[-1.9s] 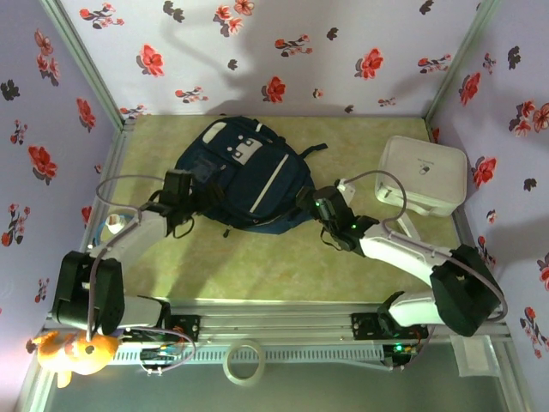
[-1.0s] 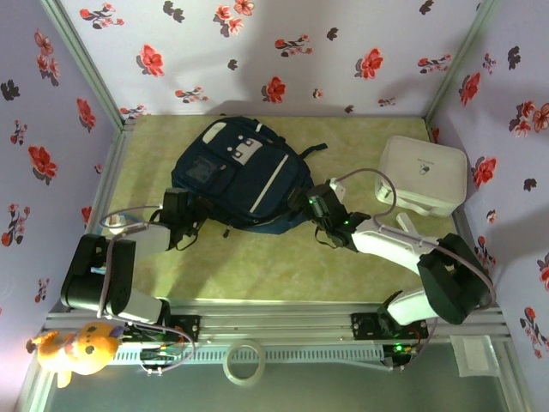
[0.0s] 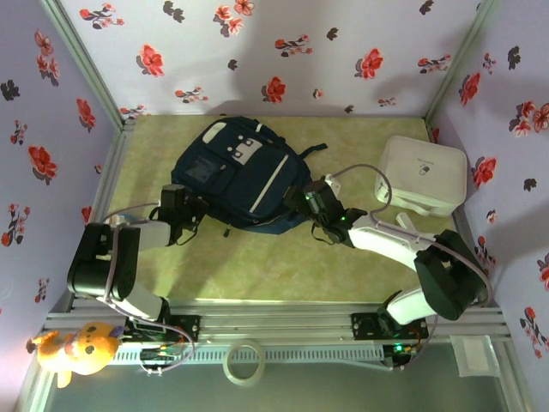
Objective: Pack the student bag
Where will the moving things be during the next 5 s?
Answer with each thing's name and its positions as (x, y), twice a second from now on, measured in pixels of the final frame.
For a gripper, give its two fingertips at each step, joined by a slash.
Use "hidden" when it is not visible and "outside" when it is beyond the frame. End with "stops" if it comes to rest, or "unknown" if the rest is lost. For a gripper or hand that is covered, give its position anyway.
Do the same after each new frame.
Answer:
navy blue backpack: (245, 175) (244, 173) (250, 171) (256, 167) stops
left gripper: (205, 201)/(208, 205) (205, 186)/(208, 191) (215, 184)/(218, 188) (224, 182)/(227, 186) (228, 182)/(232, 186) (230, 182)/(233, 186) (231, 182)/(234, 186) (231, 182)/(234, 186) (231, 182)/(234, 186) (225, 188)/(229, 192) (223, 187)/(226, 191)
right gripper: (290, 188)/(283, 202) (248, 192)/(246, 210) (236, 208)/(238, 225) (238, 210)/(242, 227) (246, 209)/(250, 224) (244, 207)/(248, 221) (246, 207)/(250, 221) (250, 209)/(254, 224) (254, 212)/(257, 226) (279, 221)/(282, 234) (274, 221)/(278, 233)

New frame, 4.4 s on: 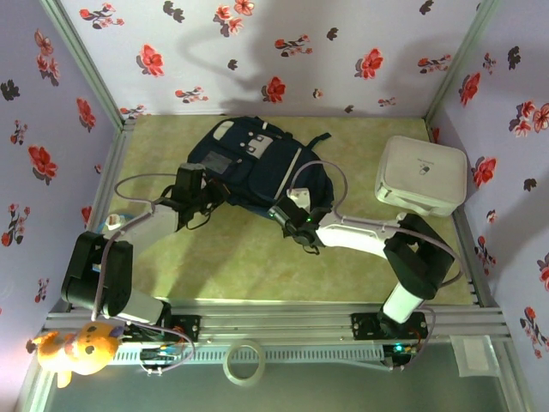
navy blue backpack: (261, 168) (260, 168) (258, 168) (255, 168) (250, 168) stops
left gripper: (226, 188)/(229, 192) (223, 187)/(227, 192) (219, 184)/(223, 189) (215, 181)/(218, 186) (210, 181)/(214, 187) (212, 192)/(218, 199) (217, 201)/(222, 207) stops
right gripper: (280, 221)/(283, 234) (275, 221)/(279, 233) (269, 220)/(273, 233) (263, 219)/(266, 234) (251, 217)/(254, 233) (236, 213)/(239, 229) (236, 213)/(240, 229) (247, 215)/(250, 230) (254, 216)/(256, 230) (258, 217)/(260, 230) (277, 219)/(279, 231)

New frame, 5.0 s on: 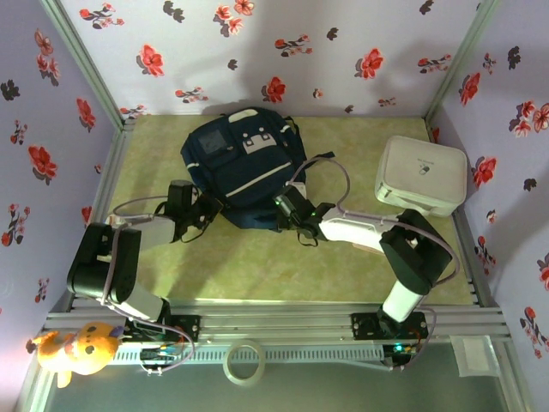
navy blue backpack: (246, 167) (253, 171) (255, 173) stops
left gripper: (219, 203)/(222, 207) (211, 188)/(214, 193) (207, 183)/(210, 192) (216, 196)/(220, 204) (214, 200)/(217, 207) (212, 203)/(215, 208) (219, 198)/(221, 206) (250, 188)/(248, 203) (271, 200)/(265, 213) (271, 203)/(267, 212) (268, 205)/(265, 211)
right gripper: (277, 219)/(279, 231) (245, 221)/(249, 238) (229, 221)/(235, 240) (228, 221)/(234, 240) (243, 221)/(248, 239) (259, 220)/(261, 237) (274, 217)/(275, 231) (276, 215)/(277, 230) (275, 215)/(277, 230) (278, 215)/(279, 229) (289, 209)/(289, 221)

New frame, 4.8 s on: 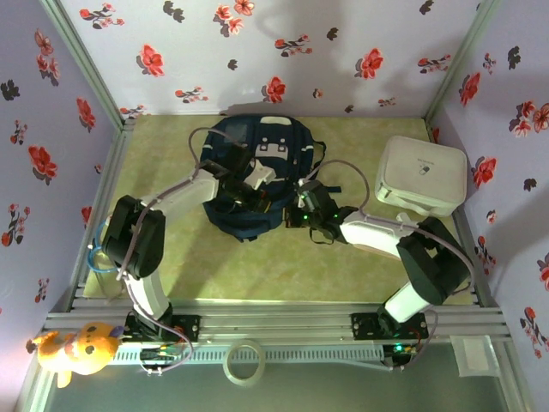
navy blue backpack: (256, 173) (257, 176) (257, 178) (256, 179) (255, 182) (255, 183) (254, 182) (253, 182) (252, 183) (251, 185) (250, 187)
left gripper: (269, 204)/(266, 210) (267, 205)/(263, 211) (264, 206)/(260, 212) (259, 210)/(256, 216) (260, 213)/(254, 223) (276, 204)/(267, 217) (284, 201)/(273, 213) (281, 203)/(273, 212) (275, 206)/(268, 213) (266, 208)/(260, 214) (260, 209)/(255, 215)
right gripper: (285, 214)/(286, 227) (294, 204)/(294, 215) (301, 194)/(301, 204) (303, 190)/(304, 199) (307, 179)/(307, 192) (316, 180)/(314, 197) (322, 181)/(318, 199) (325, 180)/(320, 198) (316, 173)/(313, 191) (297, 161)/(295, 180) (282, 152)/(282, 171)

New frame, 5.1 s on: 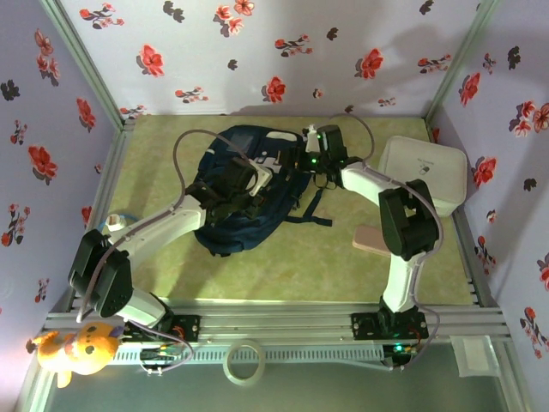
navy blue backpack: (250, 187) (249, 187) (249, 187) (249, 187) (250, 187) (256, 186) (259, 185) (261, 182) stops
left gripper: (260, 209)/(255, 215) (259, 209)/(254, 215) (259, 209)/(254, 215) (259, 209)/(254, 215) (263, 204)/(260, 210) (275, 197)/(273, 203) (280, 188)/(278, 194) (283, 180)/(281, 186) (283, 175)/(282, 182) (280, 175)/(278, 182) (277, 175)/(275, 184)
right gripper: (280, 151)/(280, 170) (282, 158)/(282, 177) (284, 164)/(285, 182) (285, 167)/(286, 183) (287, 174)/(286, 189) (287, 186)/(285, 200) (286, 191)/(285, 204) (287, 193)/(286, 206) (287, 189)/(289, 204) (285, 176)/(296, 195) (281, 168)/(296, 188)

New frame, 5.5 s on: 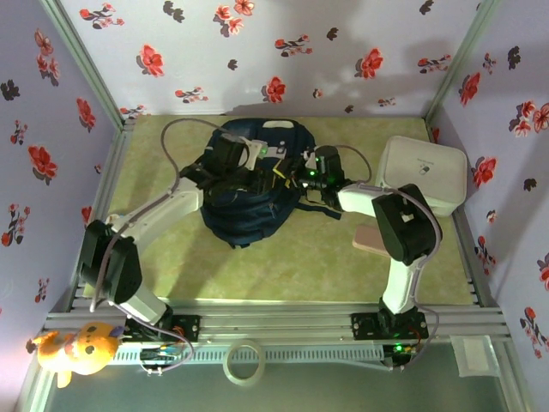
navy blue backpack: (255, 179) (253, 178) (251, 178) (251, 178) (252, 178) (254, 178) (258, 180) (260, 181) (261, 181) (265, 181) (277, 180)
left gripper: (274, 176)/(271, 190) (277, 192)/(275, 205) (279, 204)/(278, 217) (278, 206)/(278, 217) (272, 209)/(273, 215) (256, 212)/(257, 218) (267, 209)/(268, 214) (277, 208)/(278, 214) (278, 208)/(279, 213) (273, 208)/(274, 213) (260, 209)/(260, 215)
right gripper: (274, 169)/(287, 185) (272, 170)/(285, 184) (271, 170)/(283, 184) (271, 170)/(283, 184) (272, 170)/(284, 184) (275, 172)/(286, 186) (284, 169)/(295, 190) (280, 181)/(295, 204) (280, 186)/(294, 204) (288, 186)/(299, 200) (304, 179)/(314, 193)

